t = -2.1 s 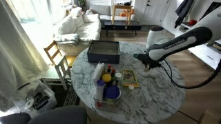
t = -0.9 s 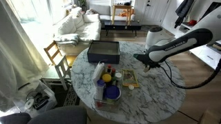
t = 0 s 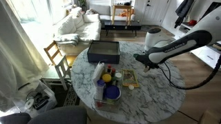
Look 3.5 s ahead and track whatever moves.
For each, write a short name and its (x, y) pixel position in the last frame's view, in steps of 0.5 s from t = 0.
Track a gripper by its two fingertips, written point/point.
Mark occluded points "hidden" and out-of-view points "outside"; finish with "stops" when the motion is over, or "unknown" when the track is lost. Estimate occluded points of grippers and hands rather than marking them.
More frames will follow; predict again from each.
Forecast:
gripper: (149, 69)/(147, 68) (150, 69)/(147, 68) (150, 69)/(147, 67) (152, 69)/(145, 66) (153, 66)/(144, 61) (158, 57)/(148, 55) (162, 52)/(152, 53) (160, 52)/(150, 53)

